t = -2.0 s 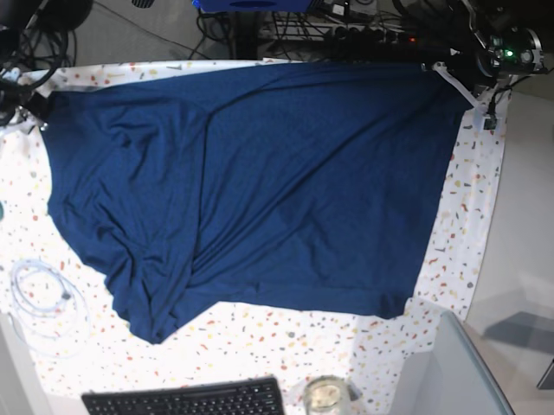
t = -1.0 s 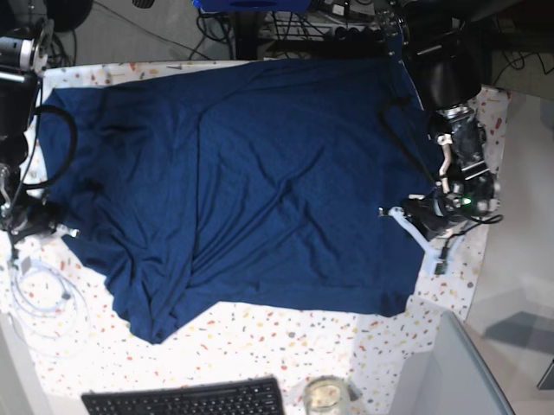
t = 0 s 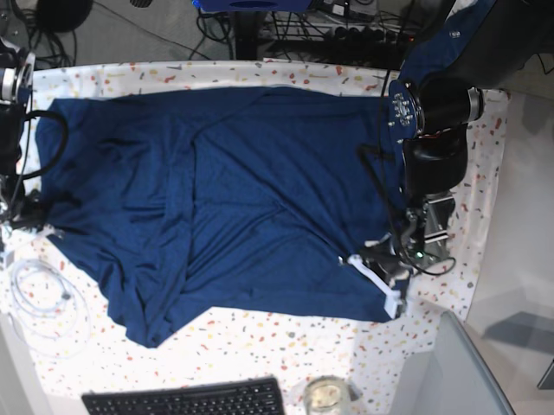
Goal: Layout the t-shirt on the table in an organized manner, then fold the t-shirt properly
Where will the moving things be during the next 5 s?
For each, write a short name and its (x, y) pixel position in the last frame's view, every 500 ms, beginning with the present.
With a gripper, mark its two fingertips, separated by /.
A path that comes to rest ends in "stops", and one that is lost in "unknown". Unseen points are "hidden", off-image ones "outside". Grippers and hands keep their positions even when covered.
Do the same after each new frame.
dark blue t-shirt: (237, 203) (236, 203) (235, 203) (236, 203) (241, 202) (243, 200) (243, 200) (241, 206) (229, 233) stops
robot's left gripper: (366, 275)/(366, 275) (394, 214)/(394, 214) (420, 148)/(420, 148) (421, 137)/(421, 137) (448, 111)/(448, 111) (463, 104)/(463, 104) (441, 161)/(441, 161) (414, 195)/(414, 195) (395, 235)/(395, 235) (460, 177)/(460, 177) (473, 124)/(445, 132)
robot's right gripper: (37, 232)/(36, 232) (61, 234)/(61, 234) (103, 197)/(103, 197) (102, 182)/(102, 182) (97, 184)/(96, 184) (94, 180)/(94, 180) (96, 207)/(96, 207) (89, 199)/(89, 199) (66, 221)/(66, 221) (69, 216)/(63, 214) (106, 196)/(63, 181)

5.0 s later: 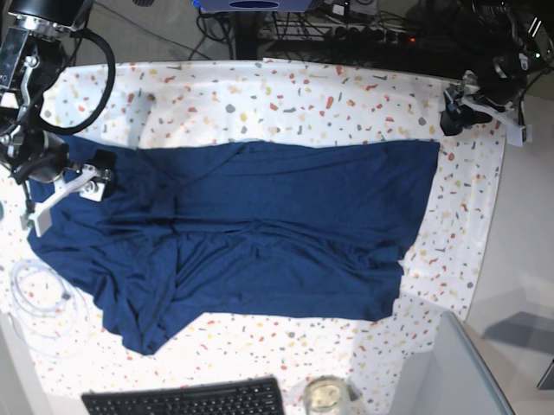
dark blue t-shirt: (229, 233) (227, 232) (225, 231) (223, 231) (223, 230) (223, 230) (229, 221) (234, 203) (235, 190) (234, 193) (230, 198)
robot's left gripper: (473, 124)/(445, 132) (442, 151)/(421, 165) (427, 159)/(416, 166) (414, 150)/(413, 150) (416, 147)/(415, 148) (416, 147)/(415, 147) (426, 133)/(425, 133) (451, 124)/(450, 124) (452, 102)/(451, 102) (455, 115)/(454, 115) (438, 162)/(437, 163)
robot's right gripper: (106, 196)/(63, 181) (102, 188)/(59, 173) (41, 175)/(17, 146) (59, 154)/(40, 129) (52, 156)/(38, 136) (60, 149)/(55, 142) (51, 139)/(51, 139) (42, 114)/(41, 114) (46, 85)/(45, 84) (45, 94)/(45, 93) (51, 118)/(50, 118)

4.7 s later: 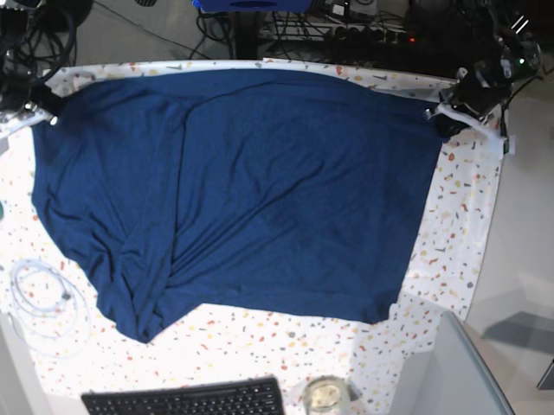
dark blue t-shirt: (234, 194) (228, 201) (223, 210) (222, 217) (222, 218) (222, 219) stops
robot's left gripper: (440, 133)/(439, 133) (439, 174)/(438, 174) (435, 181)/(434, 182) (428, 184)/(427, 185) (431, 202)/(430, 203) (431, 204)/(430, 204) (429, 215)/(428, 215) (429, 215)/(428, 216) (429, 215)/(428, 216) (437, 214)/(431, 219) (499, 204)/(479, 222)
robot's right gripper: (52, 114)/(52, 113) (49, 127)/(49, 126) (37, 127)/(37, 127) (37, 134)/(36, 134) (33, 145)/(33, 144) (42, 147)/(41, 147) (40, 160)/(39, 159) (48, 165)/(47, 165) (46, 162)/(45, 162) (45, 170)/(35, 155) (5, 164)/outside

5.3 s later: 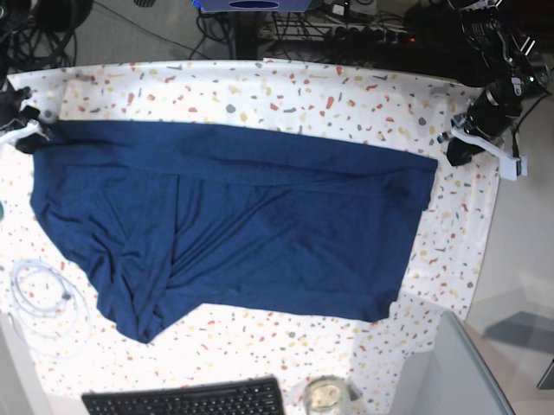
robot's left gripper: (452, 164)/(452, 164) (420, 176)/(420, 176) (400, 193)/(400, 193) (402, 191)/(402, 191) (437, 183)/(437, 183) (414, 187)/(414, 187) (418, 188)/(418, 188) (448, 147)/(448, 147) (457, 159)/(440, 170) (448, 177)/(448, 177) (448, 181)/(438, 191)
robot's right gripper: (29, 153)/(28, 153) (69, 145)/(68, 145) (63, 153)/(63, 152) (46, 171)/(46, 170) (22, 170)/(22, 170) (46, 145)/(46, 145) (27, 144)/(26, 144) (30, 154)/(17, 146) (62, 146)/(35, 131) (65, 154)/(35, 141) (63, 153)/(34, 139)

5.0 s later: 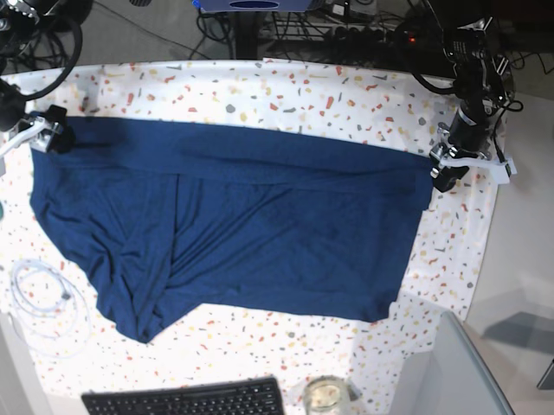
robot's left gripper: (448, 181)/(438, 191) (431, 183)/(420, 192) (428, 200)/(428, 201) (434, 236)/(433, 237) (415, 246)/(415, 246) (417, 251)/(394, 274) (458, 163)/(442, 187) (439, 174)/(421, 196) (409, 184)/(404, 188) (405, 178)/(404, 179) (404, 178)/(403, 179)
robot's right gripper: (63, 153)/(34, 139) (63, 154)/(34, 140) (64, 154)/(34, 140) (64, 154)/(34, 140) (64, 154)/(35, 140) (70, 146)/(42, 132) (60, 146)/(32, 132) (56, 150)/(28, 135) (23, 131)/(5, 109) (50, 134)/(38, 111) (46, 138)/(41, 127)

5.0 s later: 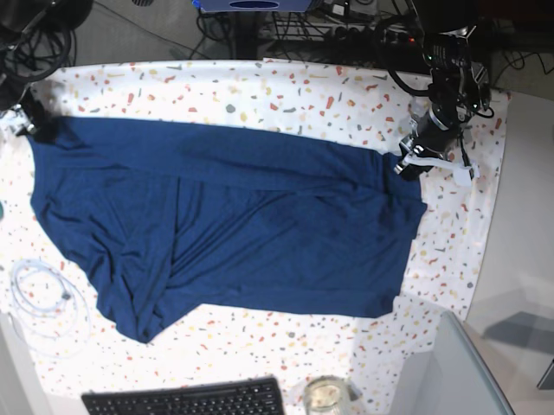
dark blue t-shirt: (219, 221) (222, 220) (224, 215) (235, 188) stops
robot's left gripper: (404, 178)/(403, 179) (430, 185)/(429, 186) (444, 162)/(443, 163) (446, 130)/(445, 131) (445, 125)/(444, 126) (459, 114)/(432, 137) (512, 149)/(491, 170) (456, 176)/(456, 176) (428, 181)/(427, 182) (429, 172)/(429, 172) (449, 164)/(449, 164)
robot's right gripper: (46, 138)/(41, 127) (34, 148)/(33, 147) (23, 151)/(22, 150) (36, 113)/(36, 112) (37, 106)/(36, 105) (40, 106)/(29, 86) (14, 181)/outside (69, 234)/(42, 229) (81, 252)/(57, 245) (150, 290)/(122, 291) (148, 294)/(119, 292)

